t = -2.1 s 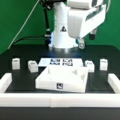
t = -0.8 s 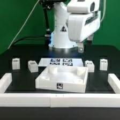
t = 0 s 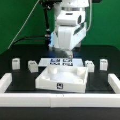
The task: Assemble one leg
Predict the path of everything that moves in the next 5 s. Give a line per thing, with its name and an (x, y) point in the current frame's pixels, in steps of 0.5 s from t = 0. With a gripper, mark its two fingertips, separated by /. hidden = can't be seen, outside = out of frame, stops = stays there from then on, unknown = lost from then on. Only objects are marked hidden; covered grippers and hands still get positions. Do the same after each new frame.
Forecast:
white square tabletop: (63, 78) (63, 78) (63, 78) (62, 79) (67, 80) (72, 81) (77, 82) (83, 83) (88, 84) (88, 84) (88, 85)
gripper: (71, 58)/(77, 52) (71, 68)/(74, 63) (68, 75)/(72, 69) (70, 73)/(71, 71) (70, 72)/(70, 71) (71, 72)/(71, 72) (77, 73)/(77, 73) (82, 75)/(82, 74) (87, 76)/(87, 75) (87, 77)/(85, 74) (88, 79)/(85, 73)

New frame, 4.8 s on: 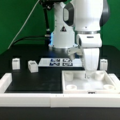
gripper: (88, 78)/(85, 73) (88, 75)/(86, 70) (88, 64)/(89, 60) (86, 64)/(92, 60) (85, 63)/(100, 61) (93, 62)/(109, 62) (98, 61)/(114, 61) (93, 62)/(109, 62) (94, 61)/(110, 61) (95, 61)/(111, 61) (99, 63)/(114, 64)

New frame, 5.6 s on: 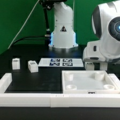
white table leg: (104, 64) (105, 59) (105, 54) (106, 48) (107, 48) (108, 47) (107, 48) (100, 53) (97, 55) (100, 59) (103, 64)
gripper: (100, 64)/(112, 64) (103, 64)/(109, 64) (103, 57)/(110, 57) (103, 47)/(110, 47) (105, 50)/(113, 49) (103, 45)/(111, 44) (103, 46)/(111, 45) (94, 51)/(103, 51) (93, 53)/(102, 52) (97, 59)/(107, 59) (99, 59)/(109, 59)

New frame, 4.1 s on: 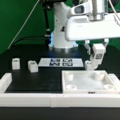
white table leg: (97, 56) (100, 60) (104, 64) (108, 69) (111, 72) (111, 73) (110, 75) (109, 76) stops
gripper: (93, 55)/(101, 55) (99, 59)/(109, 59) (99, 60)/(108, 59) (103, 66)/(112, 65) (105, 69)/(115, 69) (106, 70)/(115, 70) (104, 73)/(114, 72) (104, 74)/(113, 74) (98, 75)/(118, 74) (96, 64)/(117, 62) (100, 66)/outside

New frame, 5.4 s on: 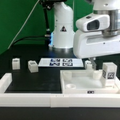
gripper: (99, 69)/(119, 66) (97, 70)/(118, 68) (103, 70)/(112, 68) (104, 69)/(114, 69) (107, 69)/(114, 71) (104, 68)/(119, 72) (99, 71)/outside (102, 71)/(119, 70) (106, 71)/(115, 70) (105, 71)/(116, 71) (108, 70)/(115, 73)

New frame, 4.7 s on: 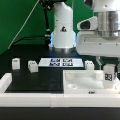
gripper: (106, 70)/(116, 72) (108, 70)/(114, 73) (105, 69)/(117, 74) (100, 71)/outside (101, 73)/outside (107, 73)/(116, 72) (106, 72)/(116, 73) (106, 72)/(114, 74) (109, 71)/(113, 74) (105, 70)/(118, 75) (101, 72)/outside

